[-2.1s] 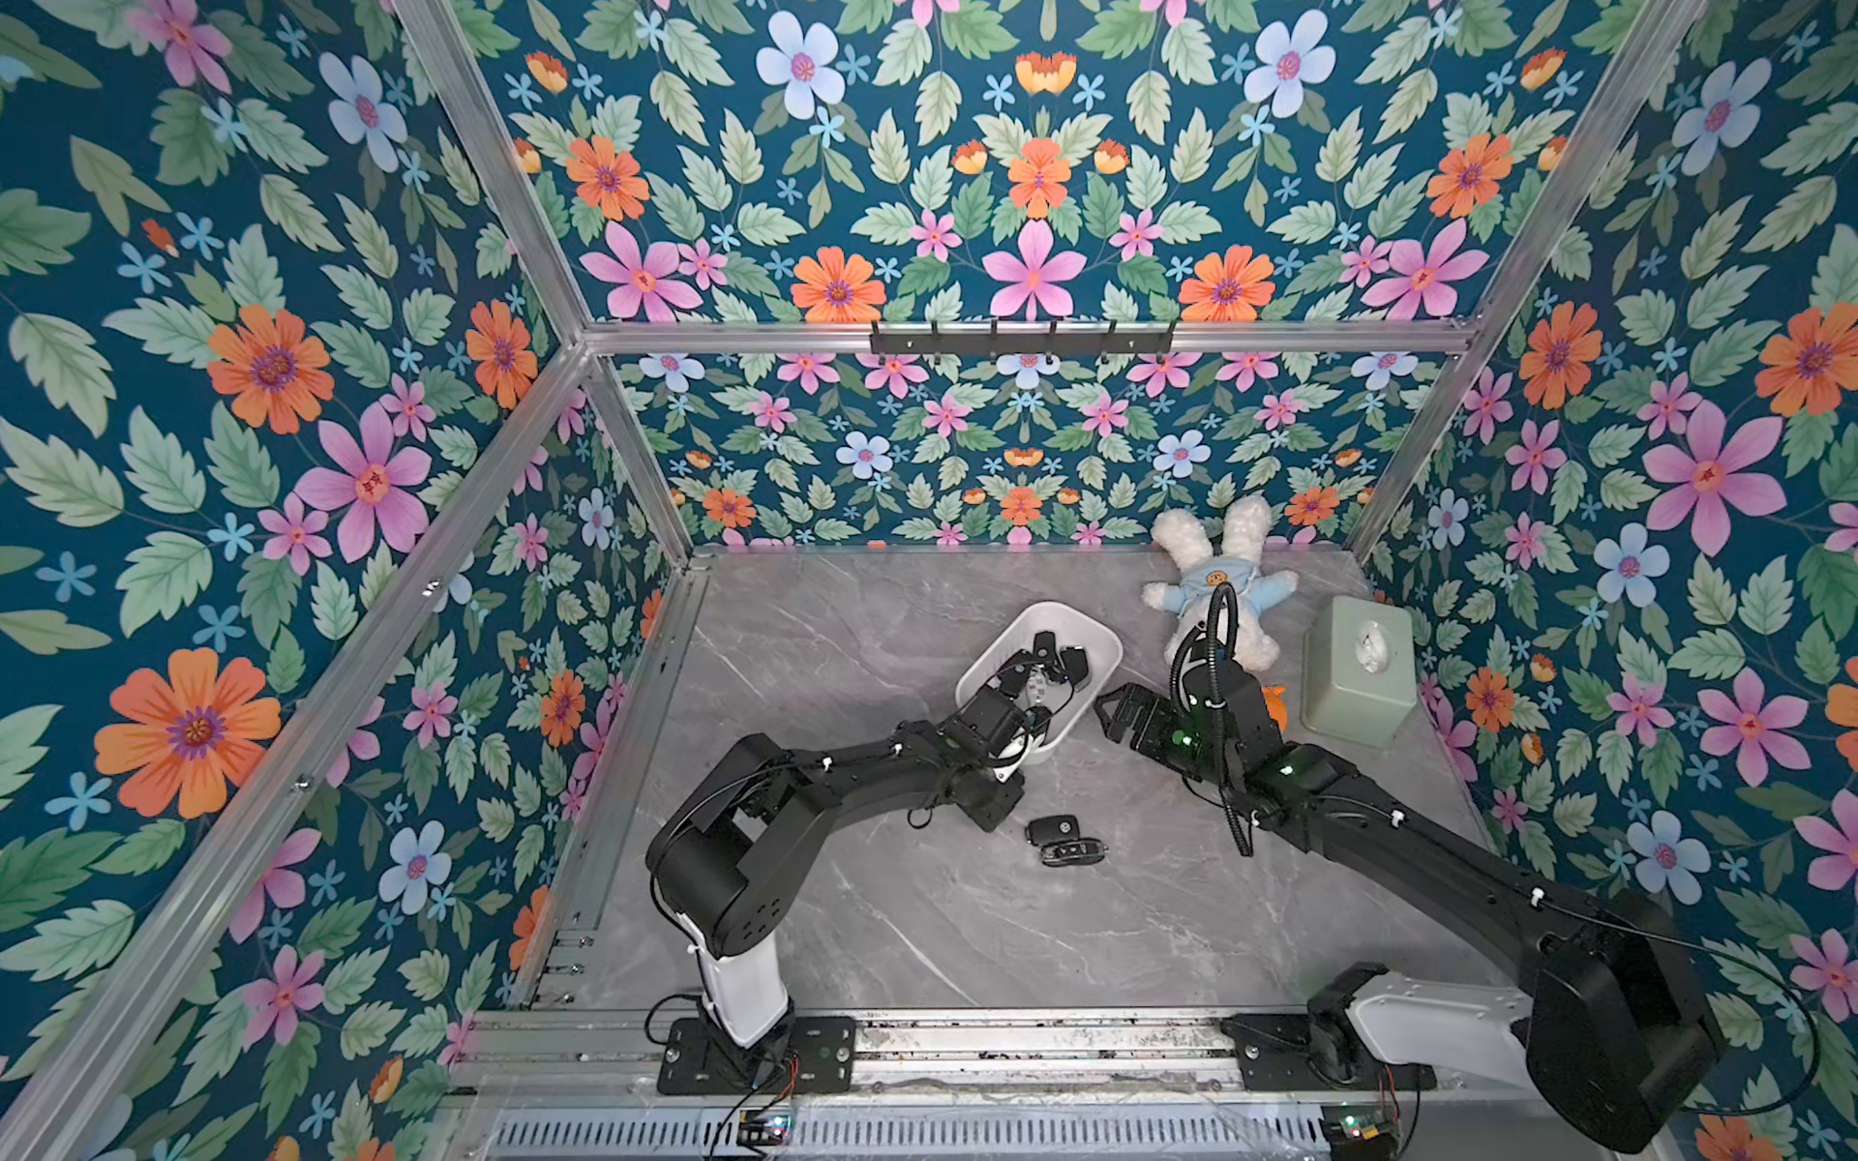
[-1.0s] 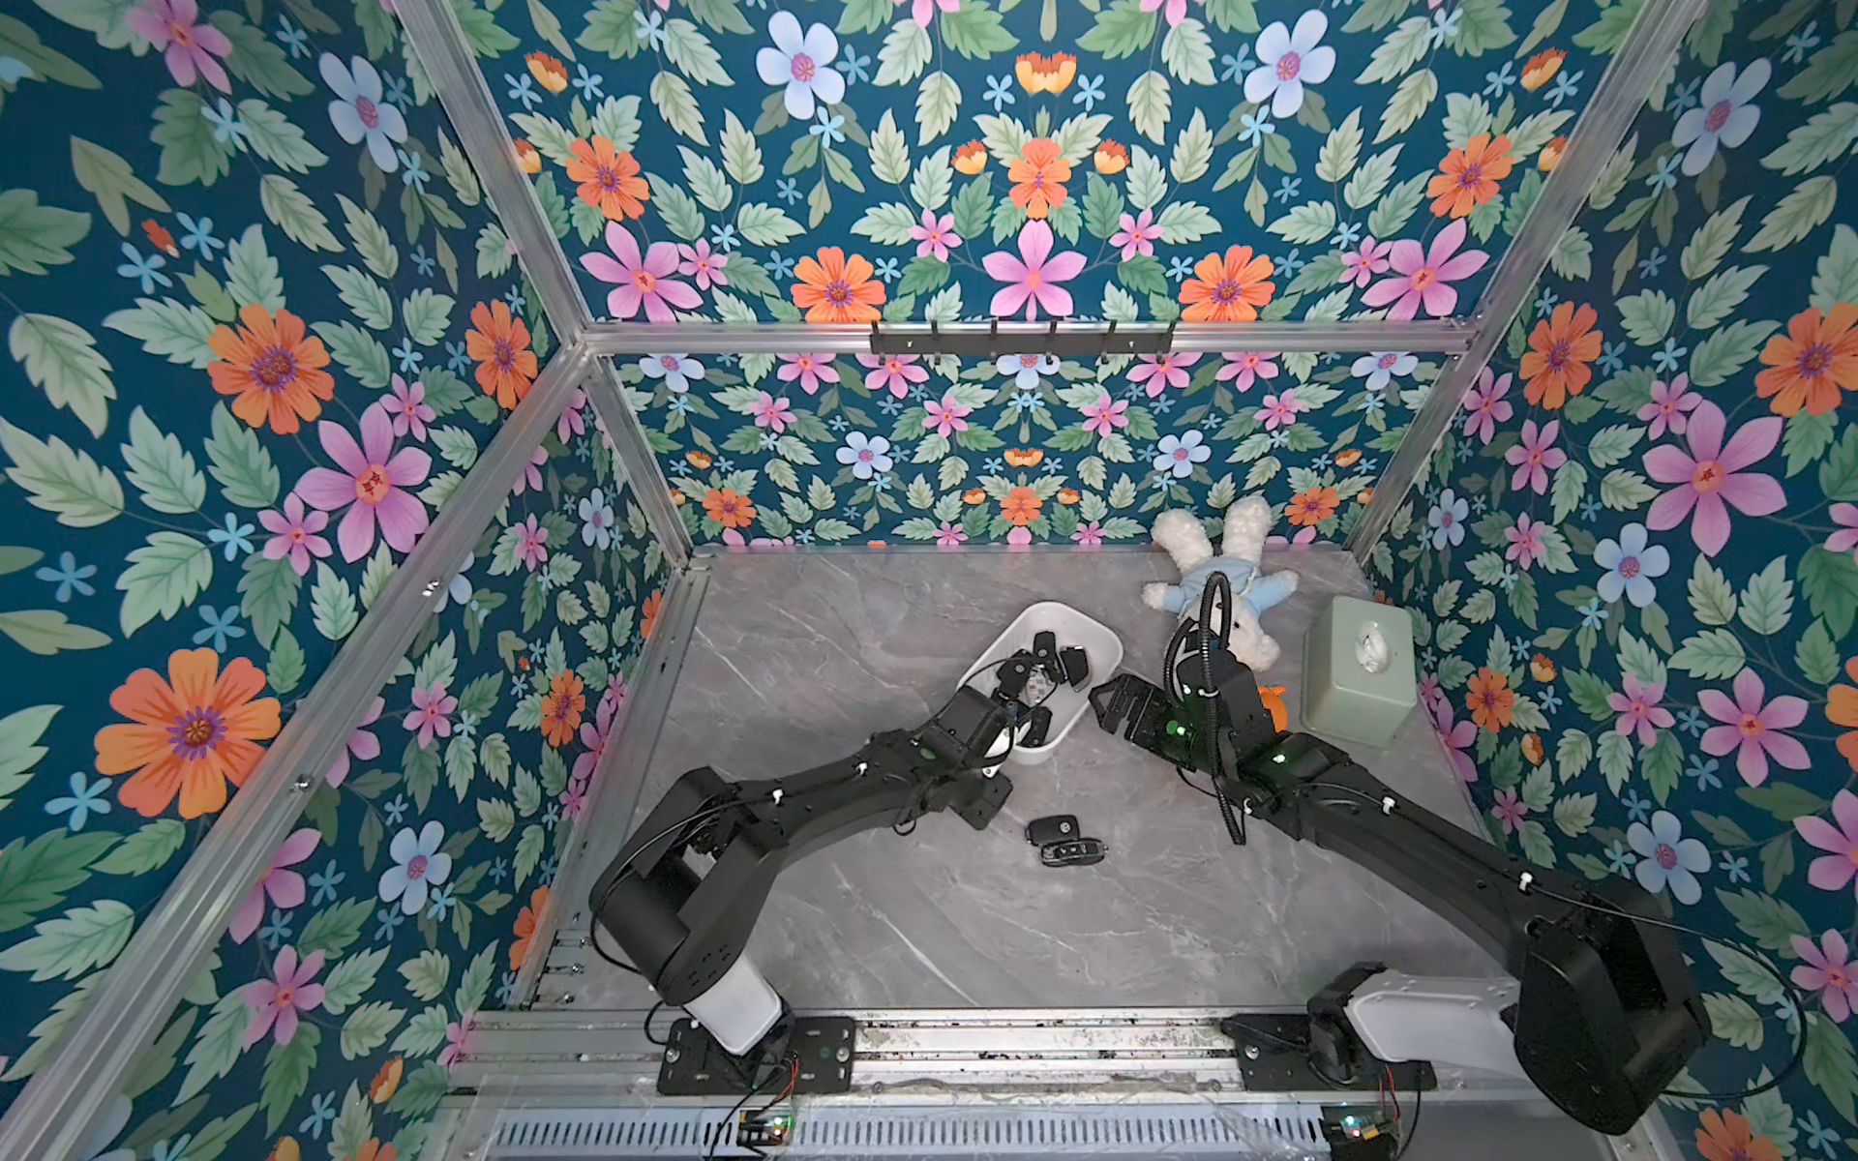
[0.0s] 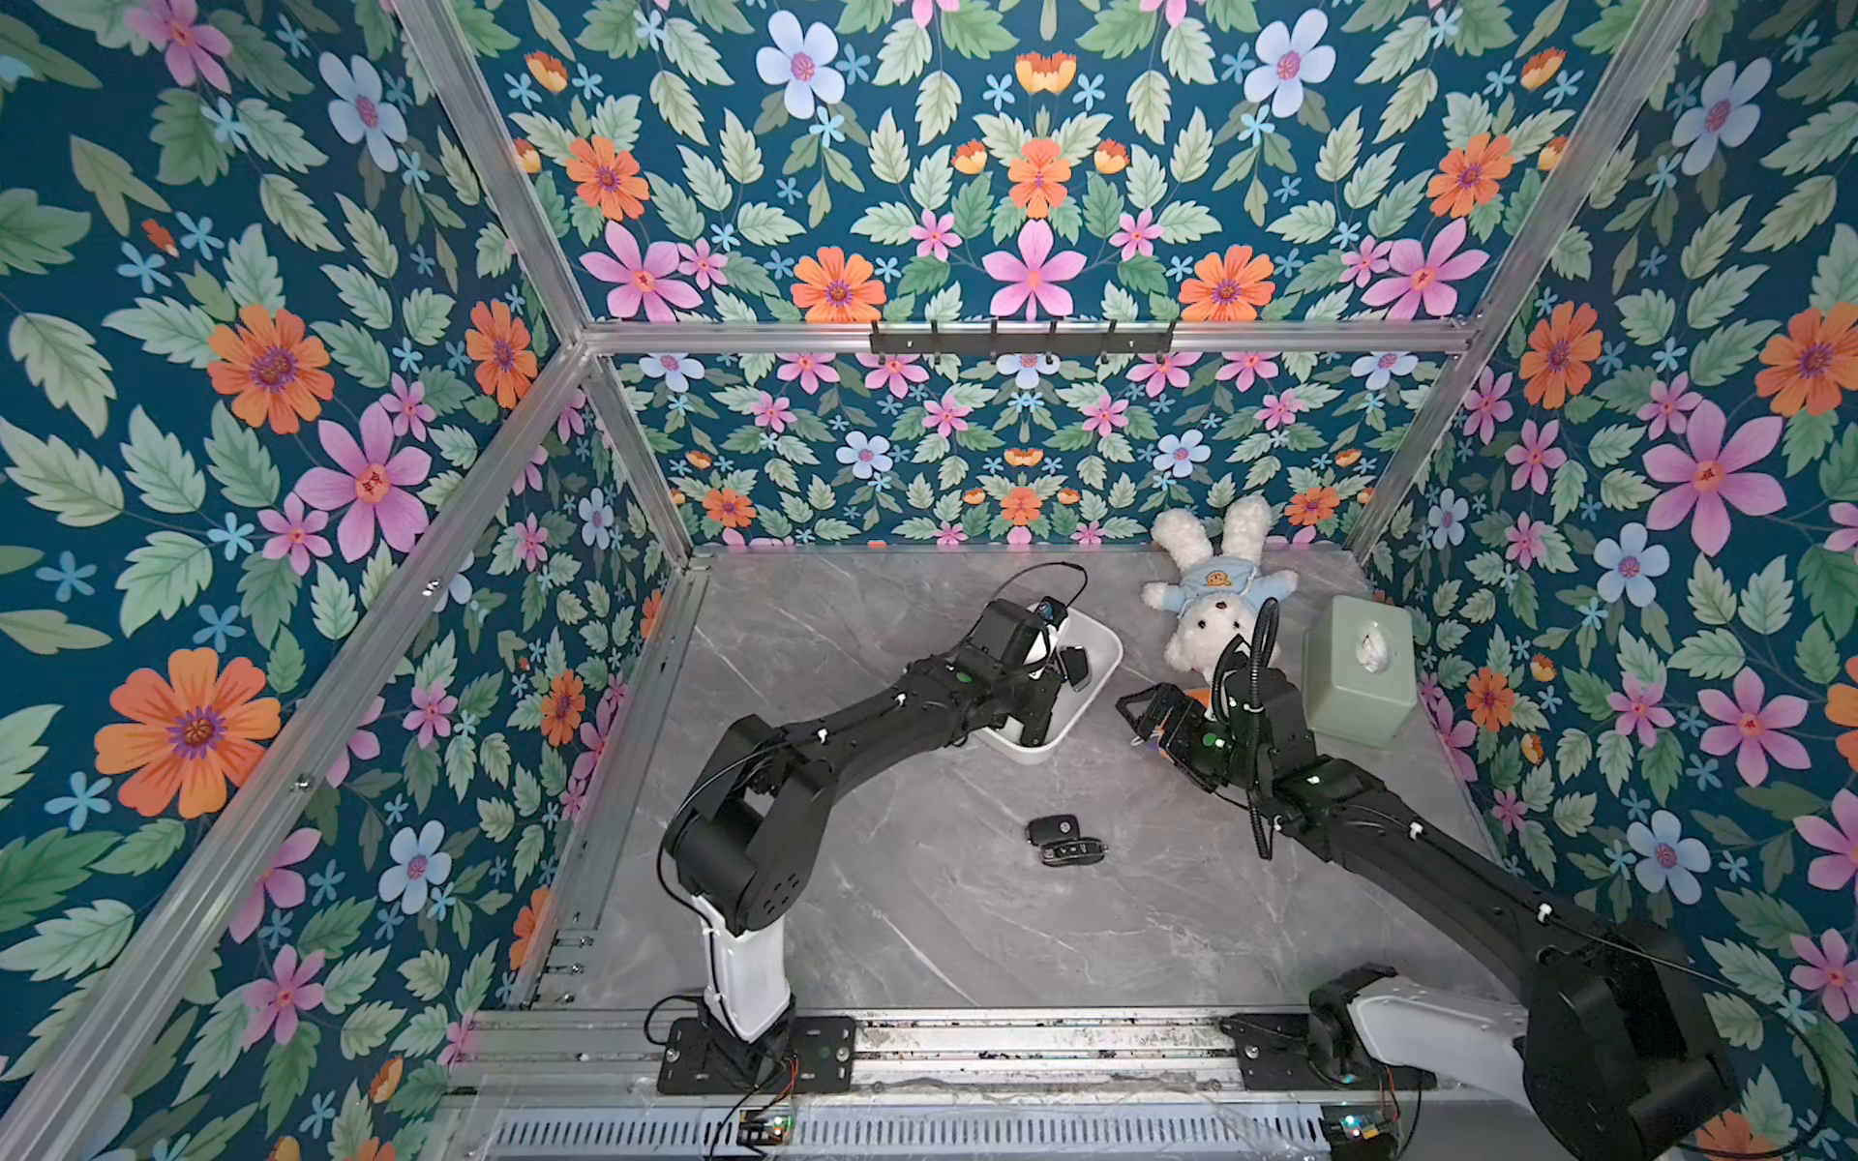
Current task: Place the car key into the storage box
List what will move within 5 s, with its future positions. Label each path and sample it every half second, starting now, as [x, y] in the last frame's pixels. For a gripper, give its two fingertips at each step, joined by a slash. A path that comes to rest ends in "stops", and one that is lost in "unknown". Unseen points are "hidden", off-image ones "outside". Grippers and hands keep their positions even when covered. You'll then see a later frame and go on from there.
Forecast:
left gripper: [1028, 729]/[1051, 700] [1034, 720]/[1057, 688] [1031, 721]/[1062, 686] [1033, 716]/[1066, 677] [1038, 695]/[1068, 662] [1009, 698]/[1027, 664] [983, 744]/[984, 702] [967, 778]/[954, 737] stops
right gripper: [1138, 734]/[1118, 702] [1164, 746]/[1144, 705] [1167, 742]/[1147, 700] [1143, 734]/[1122, 700] [1139, 734]/[1119, 700] [1115, 783]/[1085, 751] [1079, 832]/[1054, 812] [1053, 856]/[1034, 831] [1044, 870]/[1028, 842] stops

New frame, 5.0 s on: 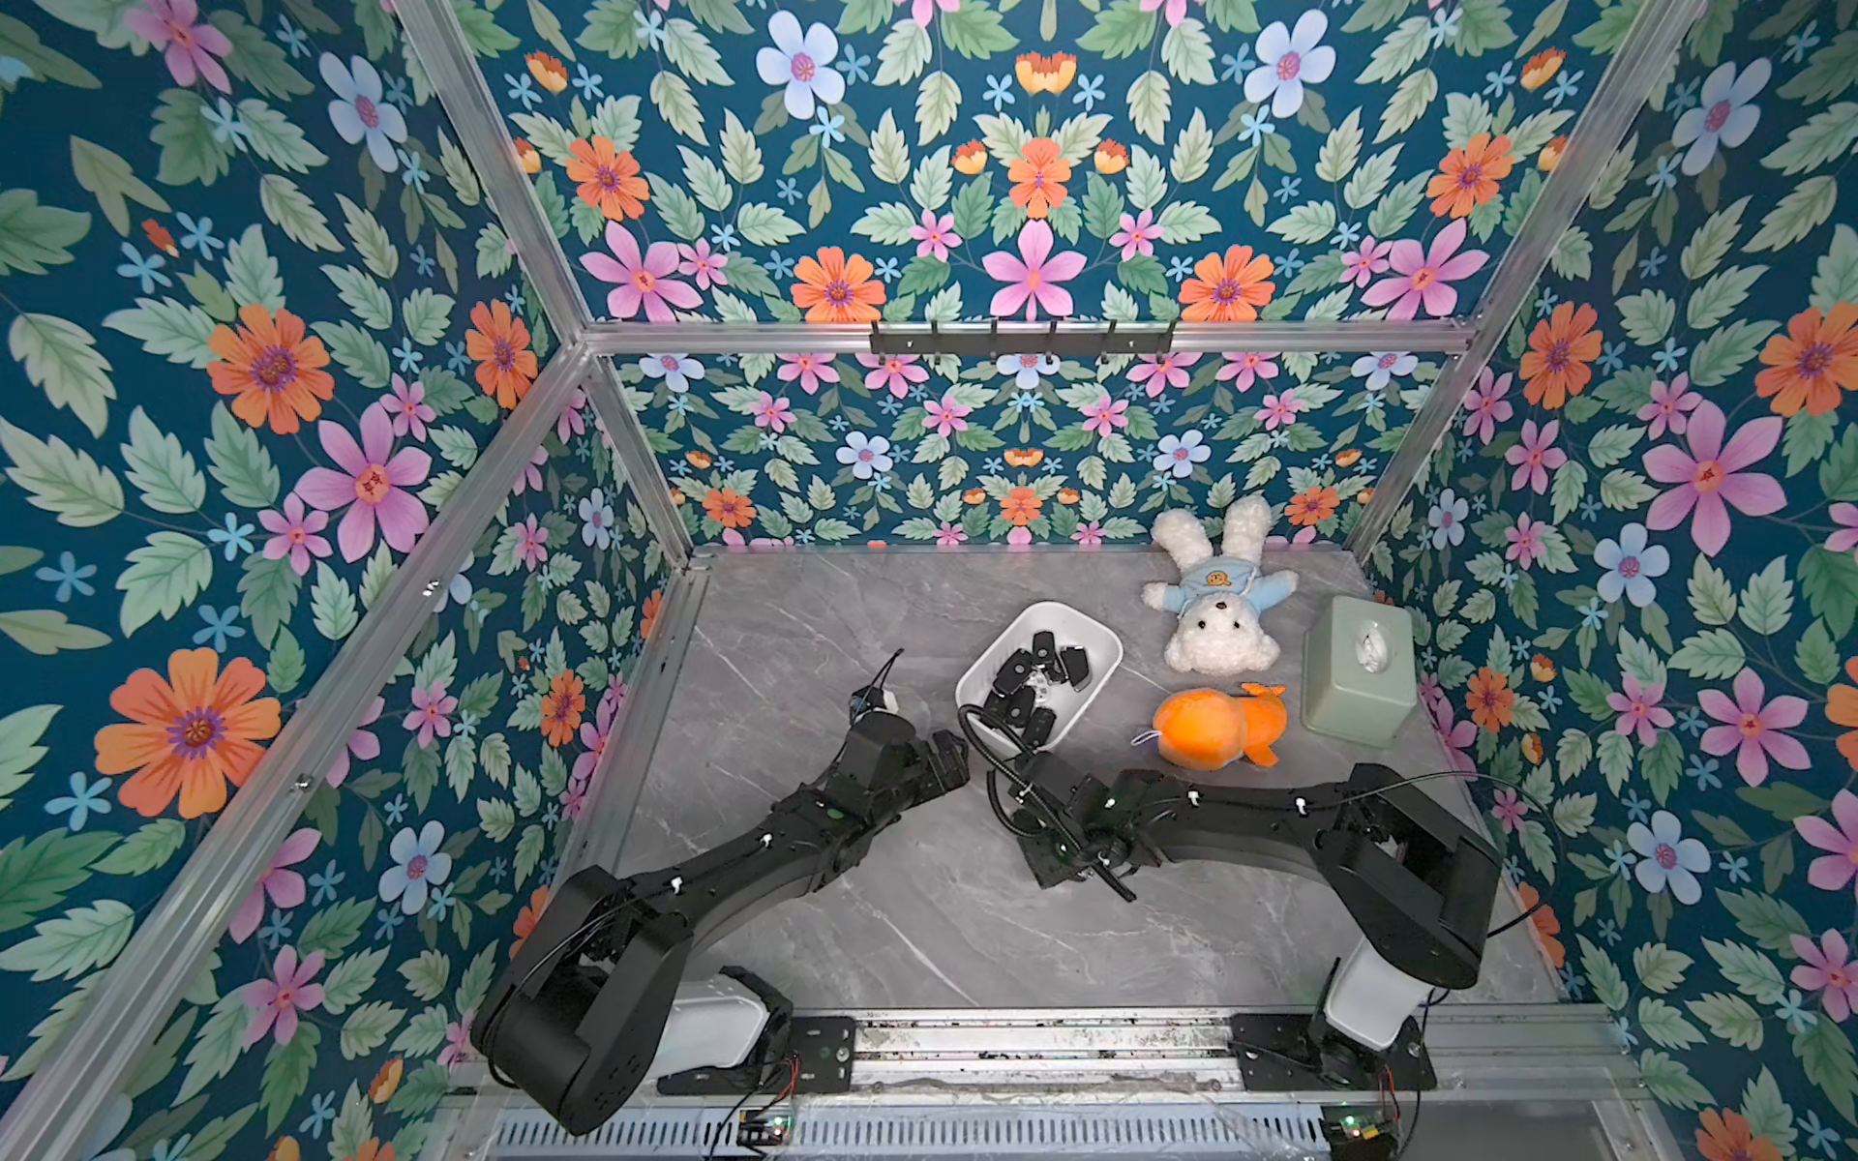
left gripper: [967, 778]/[955, 737] [967, 778]/[952, 737] [967, 778]/[952, 737] [964, 776]/[947, 735] [950, 765]/[936, 724] stops
right gripper: [1045, 882]/[1034, 848] [1054, 885]/[1046, 851] [1057, 887]/[1049, 854] [1064, 890]/[1054, 856] [1083, 854]/[1069, 822] [1083, 742]/[1071, 710] [1065, 685]/[1048, 659] [1063, 685]/[1042, 656] [1068, 688]/[1036, 653] [1074, 692]/[1053, 655] [1071, 726]/[1055, 686]

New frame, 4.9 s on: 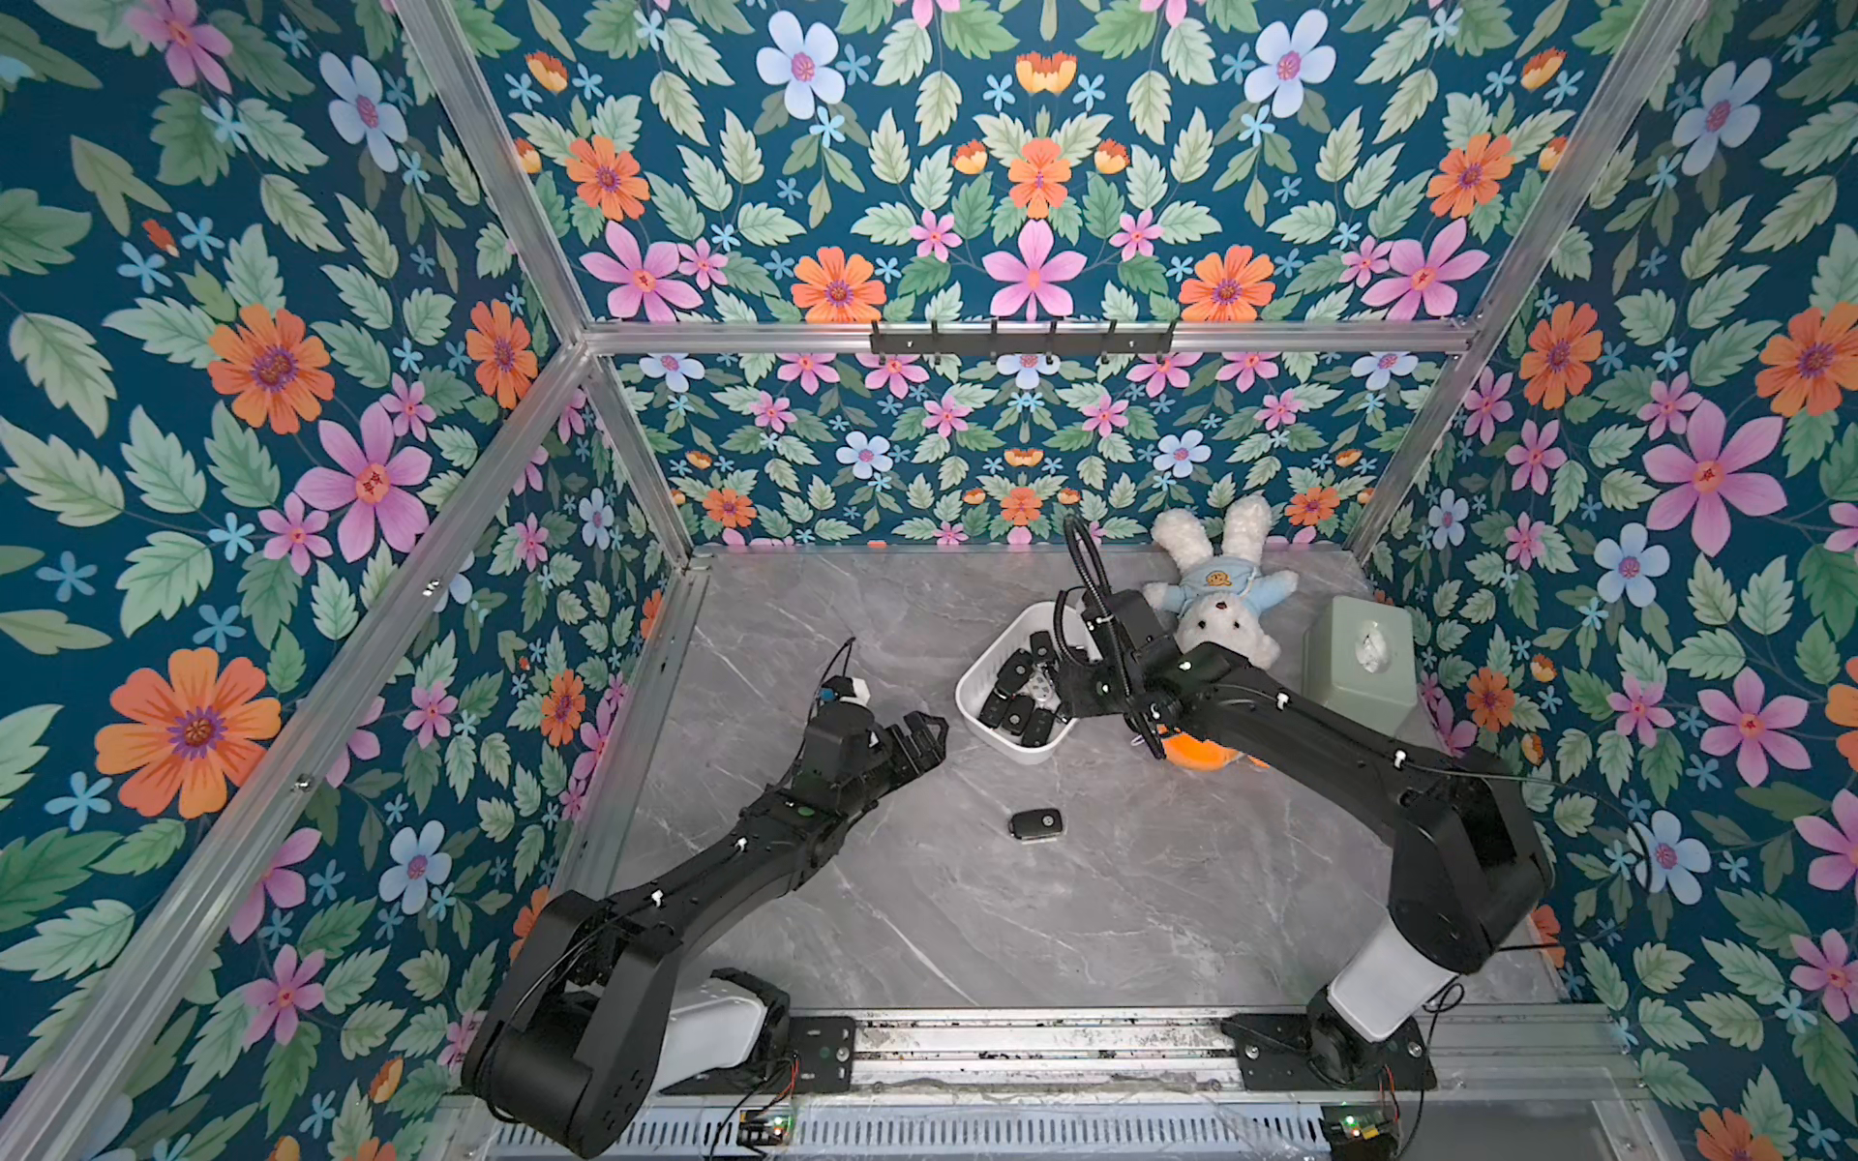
black car key with silver trim: [1036, 824] [1036, 824] [1036, 824] hidden hidden hidden hidden hidden hidden [1019, 717] [1019, 717]
left gripper: [946, 755]/[932, 714] [929, 755]/[917, 717] [906, 749]/[897, 714] [903, 757]/[895, 724] [902, 760]/[894, 726] [900, 760]/[894, 726] [898, 750]/[893, 719] [903, 732]/[912, 703] [941, 703]/[956, 674] stops
right gripper: [1074, 714]/[1060, 673] [1048, 807]/[1022, 772] [1031, 845]/[1002, 810] [1038, 860]/[1004, 828] [1039, 864]/[1008, 832] [1039, 859]/[1010, 830] [1042, 834]/[1014, 804] [1041, 773]/[1015, 741] [1031, 743]/[1001, 717] stops

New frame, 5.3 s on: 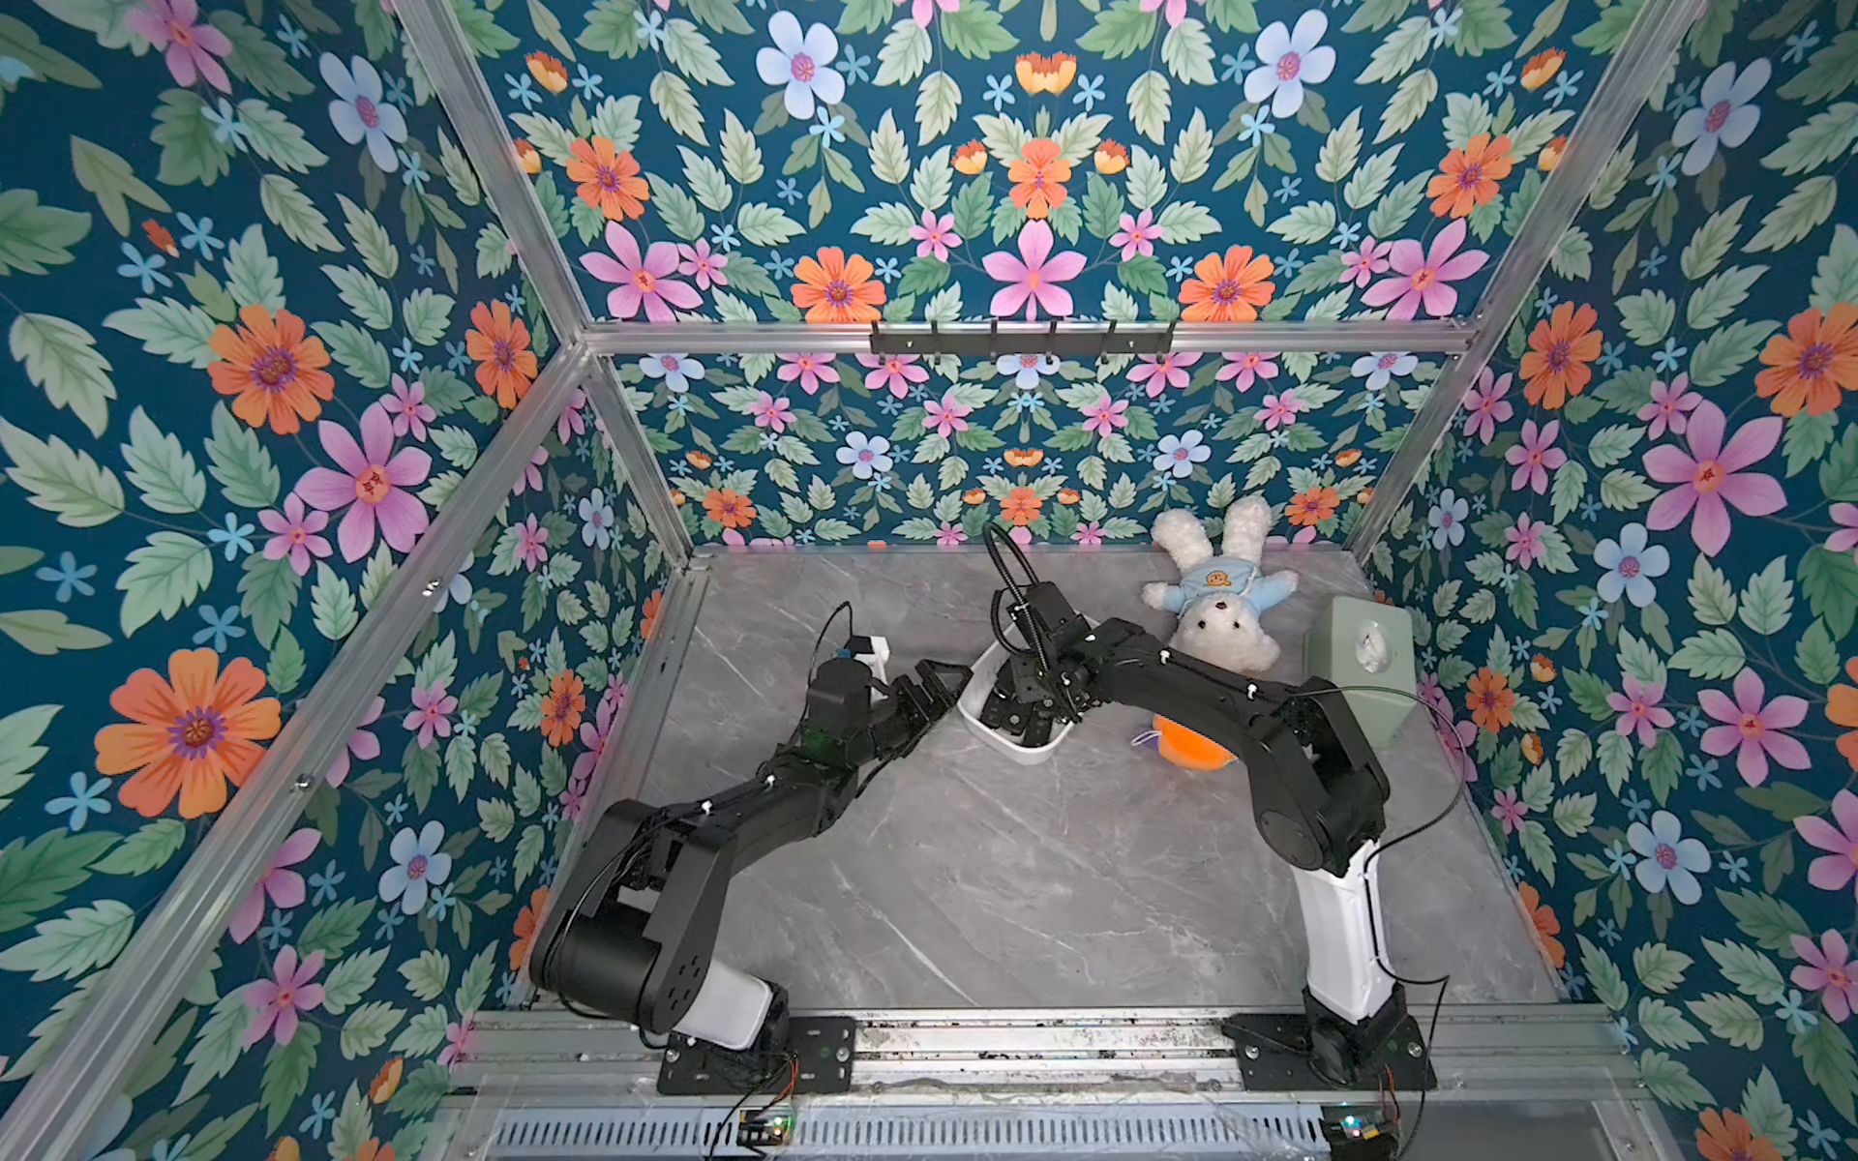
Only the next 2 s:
left gripper: [946, 700]/[964, 670] [903, 711]/[886, 665] [852, 727]/[795, 707] [807, 735]/[717, 740] [804, 705]/[714, 720]
right gripper: [1036, 737]/[993, 705] [1135, 702]/[1124, 665] [1222, 723]/[1265, 705] [1296, 737]/[1389, 738] [1289, 720]/[1393, 723]

